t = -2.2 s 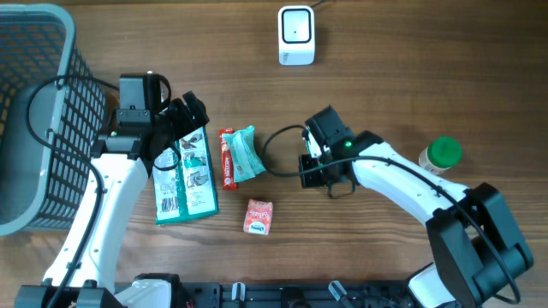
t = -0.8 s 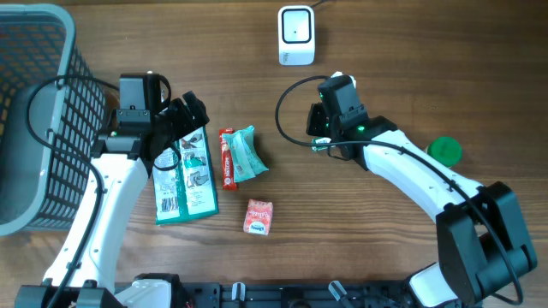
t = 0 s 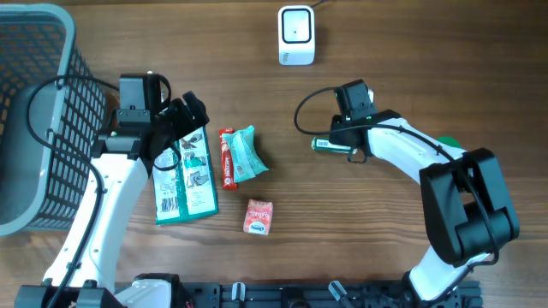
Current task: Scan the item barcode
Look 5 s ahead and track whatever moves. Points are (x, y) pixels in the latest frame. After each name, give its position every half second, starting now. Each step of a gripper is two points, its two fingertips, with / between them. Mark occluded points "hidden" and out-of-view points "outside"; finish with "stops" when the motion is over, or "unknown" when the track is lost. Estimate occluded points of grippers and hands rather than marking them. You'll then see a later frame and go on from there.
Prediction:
small green and white pack: (334, 146) (325, 163) (325, 163) (325, 163) (313, 169) (312, 169) (312, 169) (312, 169) (312, 169) (313, 163) (321, 88)
robot's right gripper: (346, 132)/(346, 132) (334, 161)/(338, 161) (335, 146)/(350, 145) (317, 162)/(329, 160) (293, 176)/(306, 170) (303, 166)/(319, 160) (308, 175)/(328, 168) (309, 181)/(329, 175) (315, 176)/(322, 174) (317, 168)/(319, 167) (333, 123)/(336, 121)

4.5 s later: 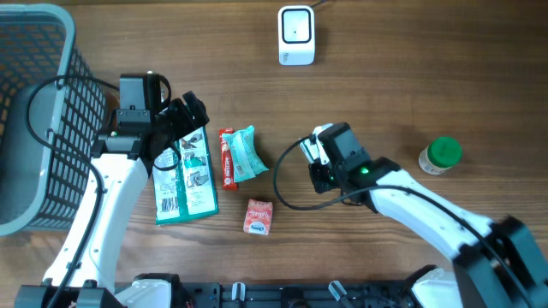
small green and white pack: (313, 163) (321, 88) (325, 43) hidden hidden (302, 15) (324, 39) (360, 81) (380, 123) (378, 141) (378, 149)
robot's right gripper: (317, 168)/(319, 167) (333, 123)/(336, 121) (315, 38)/(319, 36) (320, 15)/(323, 12) (322, 17)/(323, 14) (319, 23)/(321, 20) (320, 31)/(321, 28) (357, 70)/(361, 68) (380, 133)/(384, 133) (377, 156)/(381, 156) (378, 157)/(381, 157)

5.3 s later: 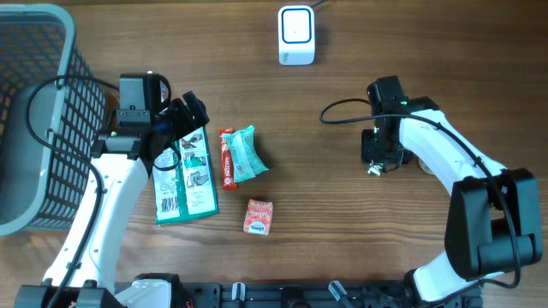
small green and white pack: (378, 152) (378, 152) (378, 152) (378, 152) (384, 152) (391, 152) (396, 152) stops
robot's right gripper: (368, 157)/(391, 158) (347, 116)/(379, 121) (327, 126)/(342, 130) (335, 147)/(347, 151) (372, 154)/(386, 158) (298, 138)/(314, 137) (241, 160)/(274, 147) stops

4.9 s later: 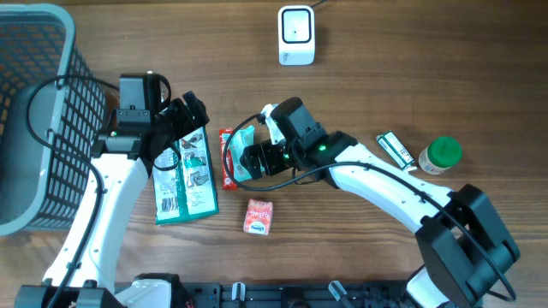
teal wipes packet: (243, 154) (243, 154) (243, 154) (243, 154) (244, 154) (245, 154) (243, 154) (245, 151) (255, 148) (266, 147) (271, 148)
robot's right gripper: (242, 161)/(276, 148) (242, 161)/(276, 148) (242, 161)/(276, 148) (242, 161)/(276, 148) (238, 155)/(271, 142) (245, 141)/(264, 135) (248, 145)/(266, 140) (243, 158)/(249, 156) (266, 142)/(270, 141) (267, 141)/(281, 137) (267, 136)/(283, 133)

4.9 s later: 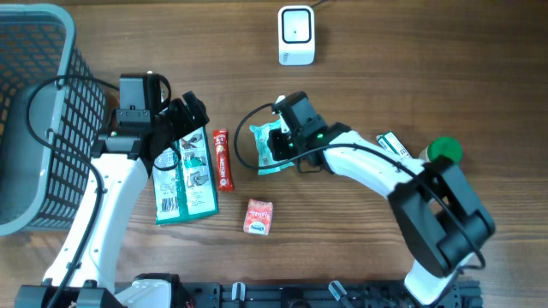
robot's right gripper: (269, 143)/(281, 141) (263, 133)/(263, 133) (262, 152)/(262, 152) (260, 159)/(261, 159) (254, 153)/(254, 153) (275, 143)/(275, 143) (279, 147)/(279, 147) (269, 126)/(278, 126) (268, 134)/(279, 133) stops

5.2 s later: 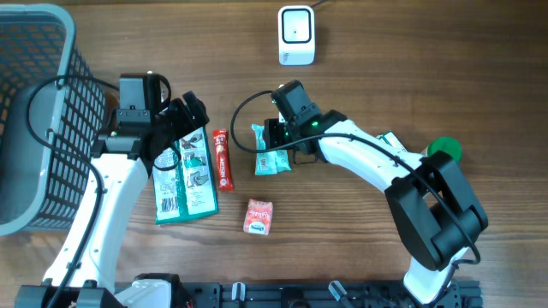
teal wipes packet: (271, 149) (271, 149) (271, 149) (271, 149) (275, 147) (279, 128) (281, 112) hidden hidden (318, 47) (329, 88)
robot's right gripper: (265, 135)/(282, 134) (272, 142)/(289, 141) (266, 133)/(285, 132) (271, 149)/(289, 148) (274, 146)/(282, 147) (280, 136)/(280, 136) (292, 108)/(293, 108) (295, 55)/(296, 55) outside outside (319, 43)/(338, 34)

